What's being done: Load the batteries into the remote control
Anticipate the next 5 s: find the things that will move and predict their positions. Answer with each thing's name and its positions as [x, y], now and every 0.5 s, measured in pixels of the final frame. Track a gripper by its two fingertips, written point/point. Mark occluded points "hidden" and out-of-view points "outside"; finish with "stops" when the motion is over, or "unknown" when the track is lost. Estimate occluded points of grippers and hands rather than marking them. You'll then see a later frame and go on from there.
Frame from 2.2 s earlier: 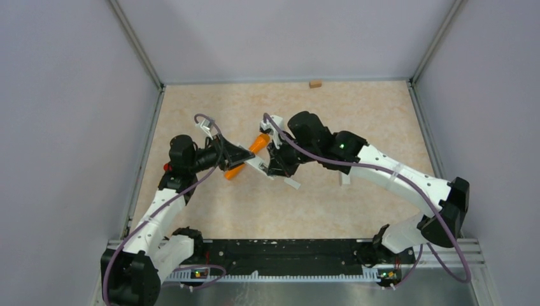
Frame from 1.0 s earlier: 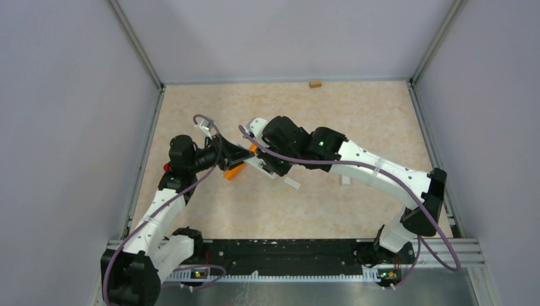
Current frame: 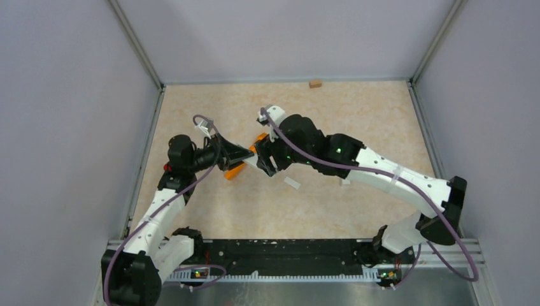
white remote control: [256, 161] [256, 147] [255, 137] stops
robot's left gripper: [252, 154]/[253, 152] [253, 139]/[252, 136] [250, 129]/[248, 125] [249, 127]/[247, 123] [251, 132]/[249, 128] [251, 134]/[249, 130] [250, 135]/[249, 132] [250, 132]/[248, 129] stops
robot's right gripper: [258, 163]/[273, 151] [270, 142]/[284, 139] [272, 137]/[282, 139] [272, 134]/[281, 135] [264, 136]/[275, 137] [263, 138]/[271, 139] [257, 138]/[270, 139] [273, 139]/[280, 140] [277, 135]/[280, 137] [272, 137]/[278, 139] [271, 139]/[275, 140]

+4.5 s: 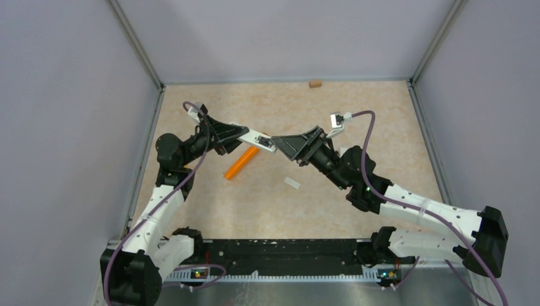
robot's right gripper: [272, 137]/[278, 139] [271, 139]/[275, 140] [267, 138]/[272, 140] [270, 139]/[275, 141] [269, 139]/[272, 141] [265, 141]/[267, 142] [264, 141]/[266, 142] [270, 140]/[274, 142] stops

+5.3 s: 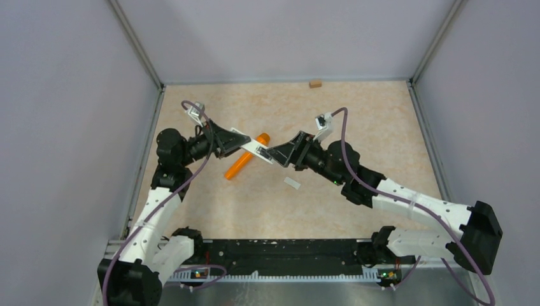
white remote control: [253, 146] [243, 158] [238, 165] [237, 168] [237, 169] [237, 169] [241, 167] [256, 167] [265, 165] stops
robot's left gripper: [249, 139]/[249, 137] [236, 151]/[238, 150] [231, 159]/[233, 157] [232, 162]/[234, 160] [233, 163]/[236, 161] [232, 162]/[236, 161] [235, 160]/[238, 159] [252, 161]/[255, 160] [262, 158]/[265, 157] stops
robot's right gripper: [267, 149]/[278, 150] [283, 150]/[306, 149] [288, 181]/[305, 173] [294, 193]/[303, 182] [295, 189]/[300, 182] [295, 189]/[299, 183] [297, 185]/[300, 181] [294, 177]/[298, 172] [289, 181]/[292, 176] [283, 180]/[286, 175] [283, 179]/[286, 175]

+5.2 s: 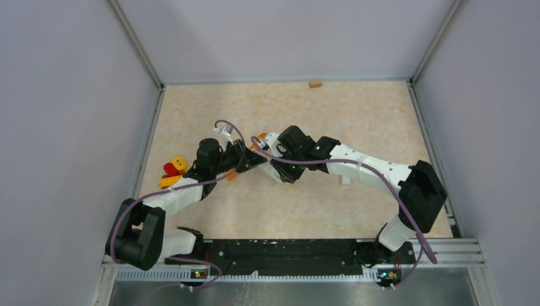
white remote control: [267, 166] [267, 167] [267, 166] [265, 165] [262, 164] [259, 158] [258, 152] [258, 147] [257, 142] stops
small white battery cover: hidden hidden hidden hidden [272, 171] [269, 165] [269, 158] [269, 153] [268, 148] stops
robot's left gripper: [264, 160]/[267, 159] [265, 161]/[268, 160] [266, 161]/[268, 159] [263, 159]/[265, 157] [259, 157]/[261, 154] [254, 153]/[255, 150] [253, 145]/[254, 143] [253, 142]/[253, 139] [252, 137]/[252, 133] stops
robot's right gripper: [283, 179]/[286, 175] [282, 180]/[285, 176] [282, 180]/[285, 175] [279, 180]/[284, 172] [275, 182]/[286, 167] [277, 174]/[292, 161] [273, 150]/[287, 156] [268, 143]/[275, 151] [267, 143]/[270, 147] stops

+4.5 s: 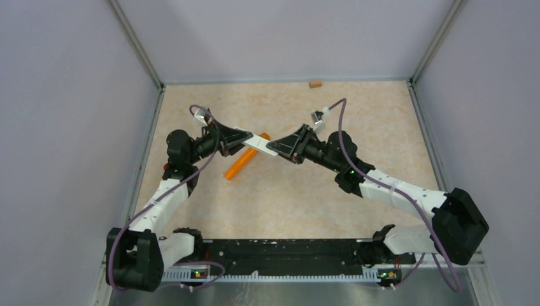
white remote control: [256, 142] [256, 141] [252, 135] [251, 134] [260, 151] [261, 159] [258, 162] [254, 161] [253, 155] [290, 161] [322, 166]
small white battery cover: [268, 148] [268, 147] [265, 143] [263, 141] [270, 162] [270, 171] [267, 176] [263, 176] [261, 170] hidden hidden
robot's left gripper: [252, 136]/[252, 133] [252, 135]/[252, 132] [250, 130]/[249, 127] [248, 126]/[248, 124] [261, 146]/[261, 145] [260, 150]/[261, 149] [259, 155]/[259, 155] [257, 151]/[257, 152] [255, 149]/[258, 150] [223, 145]/[241, 142] [216, 151]/[236, 146]
robot's right gripper: [268, 144]/[269, 147] [269, 144]/[270, 146] [263, 140]/[264, 142] [260, 137]/[262, 138] [258, 155]/[267, 151] [259, 163]/[267, 156] [261, 176]/[263, 168] [256, 169]/[257, 167] [256, 163]/[258, 162] [300, 154]/[305, 154] [331, 169]/[335, 168]

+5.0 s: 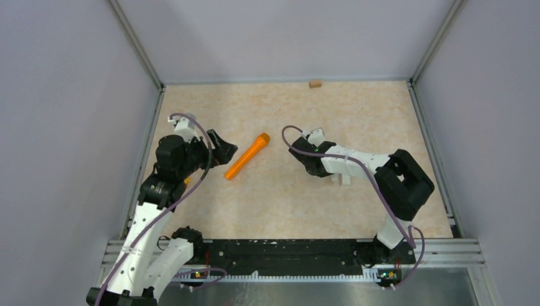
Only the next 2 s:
robot's left gripper: [216, 151]/[236, 147] [215, 153]/[236, 149] [208, 153]/[230, 147] [184, 156]/[208, 149] [155, 160]/[183, 152]
robot's right gripper: [331, 169]/[335, 168] [323, 174]/[329, 172] [299, 175]/[321, 169] [353, 147]/[383, 153] [416, 144]/[440, 160]

